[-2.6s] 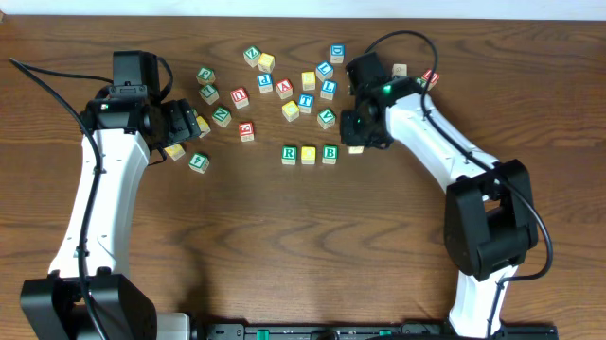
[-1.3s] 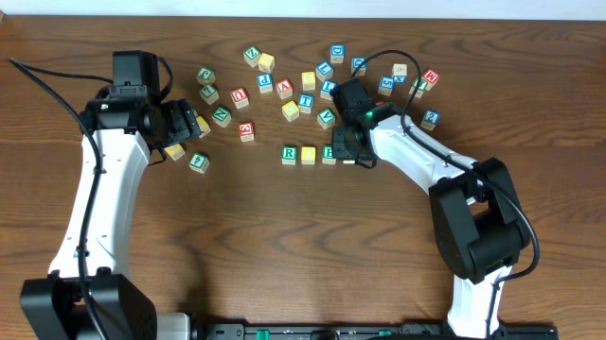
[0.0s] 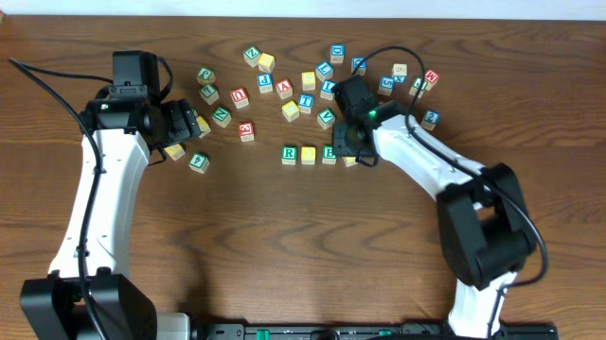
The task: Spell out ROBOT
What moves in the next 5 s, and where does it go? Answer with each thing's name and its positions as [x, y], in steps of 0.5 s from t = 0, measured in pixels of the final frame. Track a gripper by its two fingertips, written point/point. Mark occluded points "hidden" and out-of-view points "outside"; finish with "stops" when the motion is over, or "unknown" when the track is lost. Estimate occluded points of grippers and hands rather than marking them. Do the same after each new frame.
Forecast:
robot's left gripper: [142, 138]/[185, 124] [141, 135]/[185, 122] [141, 132]/[185, 118] [141, 132]/[185, 118] [141, 132]/[185, 118] [141, 131]/[185, 118] [141, 131]/[185, 118] [149, 118]/[191, 104] [147, 124]/[190, 111] [140, 131]/[184, 118] [140, 132]/[183, 118]
robot's right gripper: [341, 143]/[358, 144] [336, 118]/[359, 118] [329, 84]/[354, 82] [342, 83]/[368, 82] [377, 73]/[403, 76] [380, 67]/[406, 71] [381, 74]/[407, 79] [362, 72]/[387, 76] [307, 76]/[329, 78] [299, 83]/[319, 85] [298, 89]/[317, 92]

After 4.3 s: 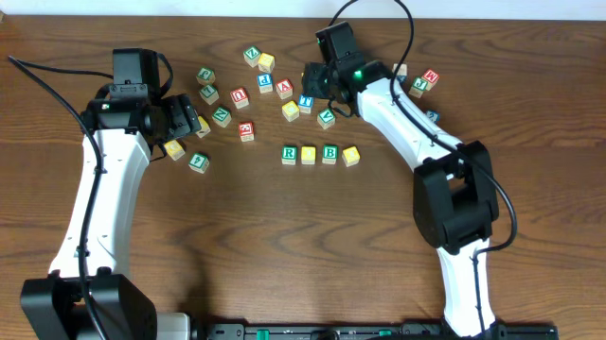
blue T block: [306, 103] [306, 103] hidden hidden hidden [377, 110] [376, 145] [371, 153] [367, 161] [369, 166] [372, 171]
robot's right gripper: [304, 79]/[324, 82] [297, 88]/[317, 91] [299, 93]/[315, 95] [304, 97]/[313, 98] [314, 84]/[323, 85] [372, 97]/[382, 98] [370, 138]/[382, 139] [366, 147]/[379, 148] [364, 146]/[380, 147] [367, 153]/[382, 154] [369, 159]/[383, 160]

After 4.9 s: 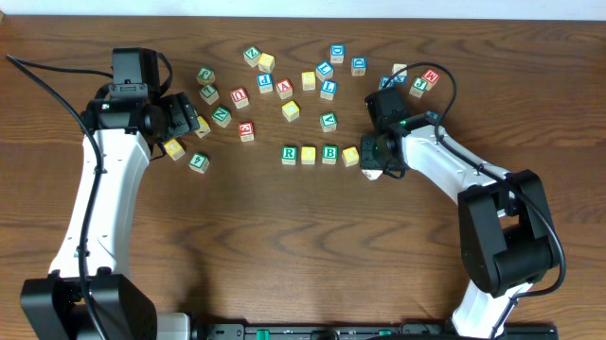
robot's right gripper: [369, 158]/[383, 159] [370, 160]/[383, 161] [373, 148]/[389, 150] [375, 157]/[390, 160] [384, 170]/[384, 170] [369, 179]/[369, 179] [373, 184]/[373, 184] [379, 176]/[379, 176] [376, 168]/[376, 168] [388, 155]/[388, 155] [383, 152]/[383, 152]

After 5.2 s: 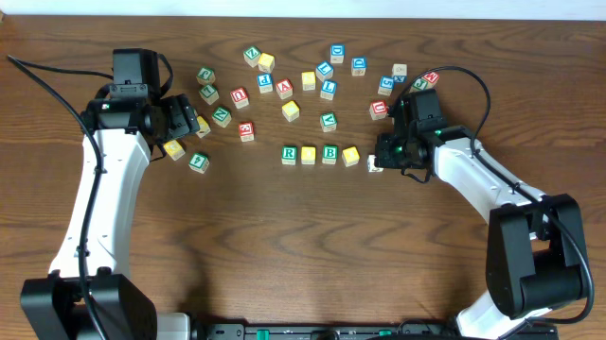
robot's right gripper: [379, 153]/[379, 153] [380, 156]/[380, 156] [396, 161]/[396, 161] [385, 155]/[385, 155] [380, 155]/[380, 155] [382, 158]/[382, 158] [398, 170]/[398, 170] [399, 172]/[399, 172] [386, 172]/[386, 172] [377, 177]/[377, 177] [371, 183]/[371, 183]

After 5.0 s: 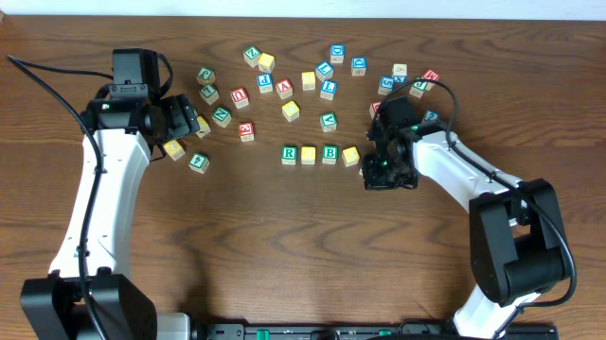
blue T block: [368, 170] hidden hidden hidden hidden [365, 144] [365, 144] [365, 144] [365, 144] [365, 144] hidden
robot's left gripper: [140, 132]/[183, 118] [140, 131]/[183, 118] [140, 131]/[183, 118] [140, 131]/[183, 118] [140, 132]/[183, 118] [147, 133]/[189, 120] [167, 131]/[208, 121] stops
robot's right gripper: [371, 183]/[371, 183] [366, 168]/[366, 168] [362, 162]/[362, 162] [361, 154]/[361, 154] [362, 151]/[362, 151] [369, 127]/[369, 127] [369, 125]/[369, 125] [355, 120]/[355, 120] [349, 125]/[349, 125] [348, 129]/[348, 129] [348, 136]/[348, 136]

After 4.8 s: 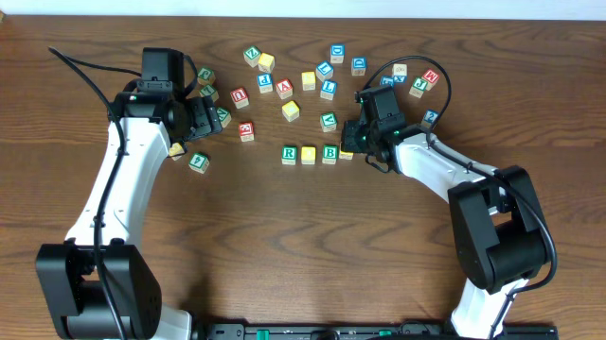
yellow O block: [347, 150] [345, 159] [344, 165] [344, 165] hidden hidden hidden [343, 155] stops
robot's right gripper: [348, 134]/[348, 134] [349, 143]/[349, 143] [353, 159]/[353, 159] [358, 175]/[358, 175] [346, 174]/[346, 174] [339, 168]/[339, 168] [339, 161]/[339, 161] [366, 119]/[366, 119] [362, 124]/[362, 124] [366, 136]/[366, 136] [373, 134]/[374, 134]

